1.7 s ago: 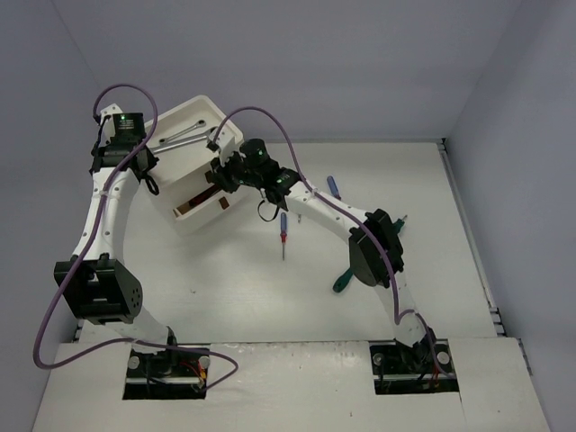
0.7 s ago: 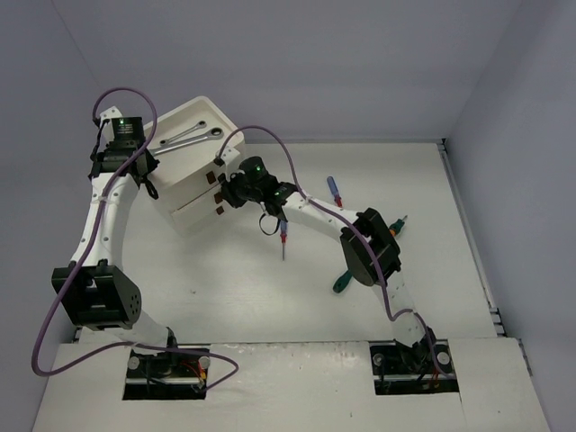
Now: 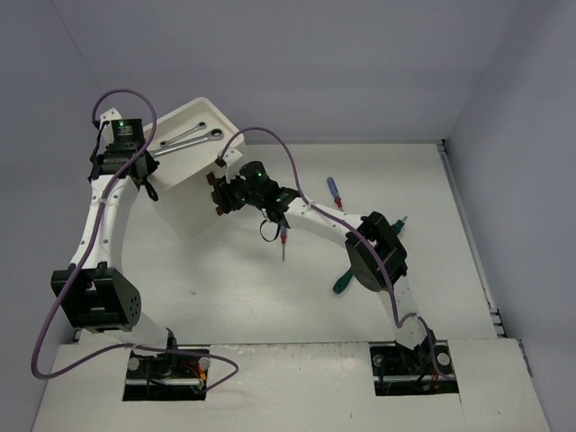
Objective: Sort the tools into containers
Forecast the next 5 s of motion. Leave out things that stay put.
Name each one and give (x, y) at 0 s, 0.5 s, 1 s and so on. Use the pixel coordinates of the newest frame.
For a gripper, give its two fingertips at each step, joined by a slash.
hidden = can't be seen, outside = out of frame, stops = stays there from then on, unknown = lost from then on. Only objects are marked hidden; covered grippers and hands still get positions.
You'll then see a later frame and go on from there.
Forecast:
white drawer with brown pull: (203, 179) (203, 179) (203, 179) (203, 179) (203, 179) (206, 181) (220, 191) stops
long green screwdriver: (352, 271) (352, 271) (352, 271) (352, 271) (352, 271) (352, 271) (352, 271) (352, 271) (352, 271) (348, 263) (341, 246)
robot's left gripper: (142, 170)/(148, 167) (142, 171)/(148, 167) (142, 171)/(148, 167) (142, 171)/(148, 167) (142, 171)/(148, 167) (142, 171)/(148, 167) (143, 172)/(148, 168) (142, 178)/(158, 168) (113, 167)/(147, 154) (119, 181)/(157, 175) (128, 181)/(165, 176)
robot's right gripper: (214, 200)/(224, 191) (204, 182)/(218, 172) (206, 189)/(218, 181) (206, 188)/(217, 181) (210, 184)/(214, 182) (218, 190)/(220, 188) (237, 210)/(239, 208) (245, 210)/(271, 198) (323, 236)/(354, 241) (340, 266)/(360, 275) (345, 267)/(352, 271)

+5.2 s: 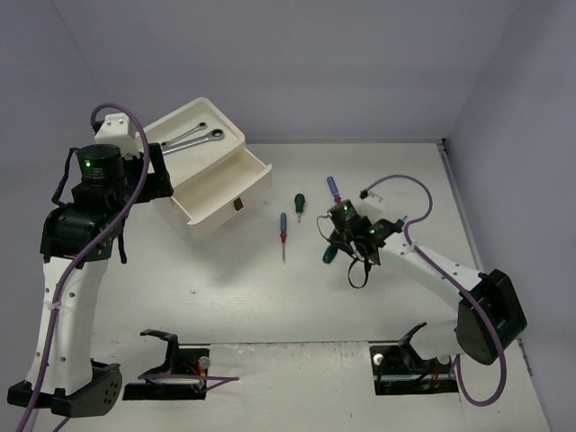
long green screwdriver: (338, 240) (275, 211) (219, 186) (216, 189) (213, 191) (213, 191) (213, 191) (213, 190) (209, 188) (208, 188) (213, 191)
stubby green and orange screwdriver: (397, 227) (397, 227) (397, 227) (397, 227) (385, 220) (349, 200) (313, 179) (265, 171) (231, 182) (230, 193) (230, 196)
robot's right gripper: (334, 238)/(340, 241) (242, 163)/(249, 167) (210, 168)/(232, 178) (314, 159)/(340, 172) (406, 209)/(425, 224) (394, 226)/(406, 233) (368, 212)/(378, 216) (242, 152)/(252, 157) (214, 160)/(240, 169) (308, 157)/(334, 160) (326, 198)/(346, 193)

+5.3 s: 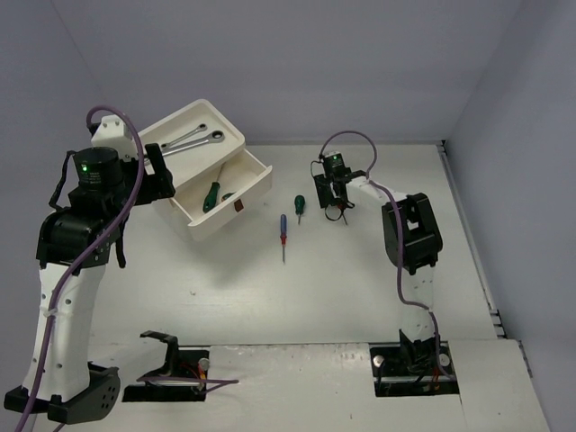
blue and red screwdriver: (337, 197) (337, 197) (292, 168) (241, 172) (221, 189) (226, 193) stops
stubby green screwdriver: (300, 207) (300, 207) (300, 207) hidden hidden (300, 207) (300, 207) (300, 207) (302, 202) (282, 174) (235, 161)
robot's left gripper: (133, 179)/(169, 173) (130, 180)/(166, 174) (133, 179)/(169, 173) (133, 178)/(169, 172) (129, 179)/(166, 173) (130, 179)/(167, 173) (133, 179)/(170, 173) (136, 178)/(172, 173) (133, 178)/(170, 174) (134, 178)/(171, 174) (141, 185)/(177, 184)
robot's right gripper: (327, 203)/(343, 198) (332, 190)/(338, 189) (326, 157)/(333, 159) (229, 158)/(236, 161) (220, 162)/(231, 170) (250, 159)/(266, 165) (309, 180)/(331, 181) (294, 199)/(315, 197) (298, 202)/(308, 201) (285, 136)/(297, 139) (228, 156)/(246, 162)

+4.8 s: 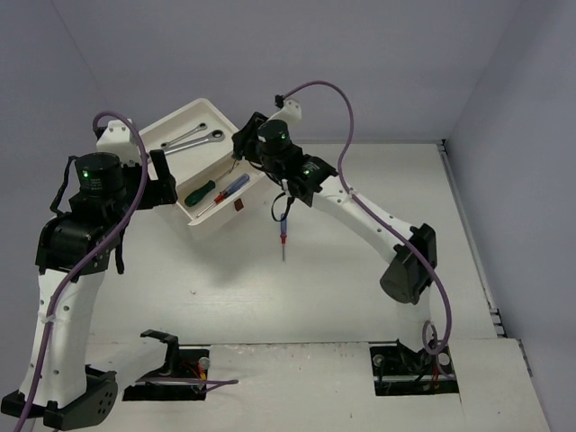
stubby green screwdriver: (239, 154) (229, 171) hidden (226, 182) (226, 182) (226, 182) hidden hidden (222, 180) stops
blue and red screwdriver: (284, 235) (284, 235) (284, 235) (284, 235) (284, 235) (290, 218) hidden hidden (232, 184) (230, 183) (227, 182)
robot's left gripper: (136, 183)/(173, 179) (157, 186)/(193, 187) (249, 201)/(278, 209) (277, 226)/(300, 232) (276, 231)/(290, 234) (291, 225)/(296, 227) (258, 148)/(264, 153) (225, 156)/(238, 172) (173, 135)/(206, 148) (98, 156)/(133, 145) (130, 167)/(143, 161)
robot's right gripper: (236, 136)/(248, 141) (230, 151)/(253, 156) (373, 155)/(396, 165) (389, 206)/(411, 215) (382, 212)/(403, 220) (381, 212)/(402, 220) (370, 201)/(392, 207) (339, 206)/(361, 207) (279, 209)/(299, 199) (239, 214)/(255, 199) (232, 215)/(247, 200)

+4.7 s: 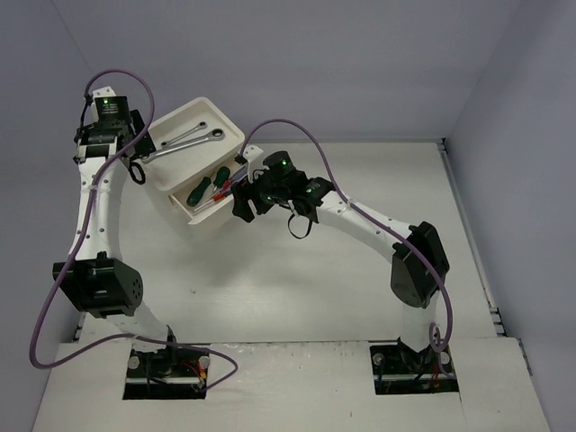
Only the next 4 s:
white drawer with brown pull: (220, 192) (217, 190) (212, 187) (205, 181) stops
long green screwdriver: (203, 186) (201, 185) (196, 183) (186, 180) hidden hidden hidden hidden hidden
blue and red screwdriver: (223, 193) (220, 192) (212, 189) (196, 182) hidden hidden hidden hidden hidden
blue and red screwdriver: (229, 183) (226, 182) (218, 181) (203, 177) hidden hidden hidden hidden hidden
robot's left gripper: (109, 162)/(141, 150) (135, 164)/(140, 162) (136, 165)/(141, 161) (136, 165)/(141, 161) (136, 165)/(141, 162) (116, 157)/(143, 145) (70, 183)/(111, 173) (86, 235)/(125, 224) (78, 246)/(117, 233)
robot's right gripper: (234, 213)/(250, 198) (230, 217)/(244, 204) (221, 207)/(224, 204) (212, 198)/(214, 196) (195, 195)/(210, 184) (235, 178)/(260, 163) (373, 158)/(419, 154) (420, 189)/(470, 192) (412, 195)/(462, 196)

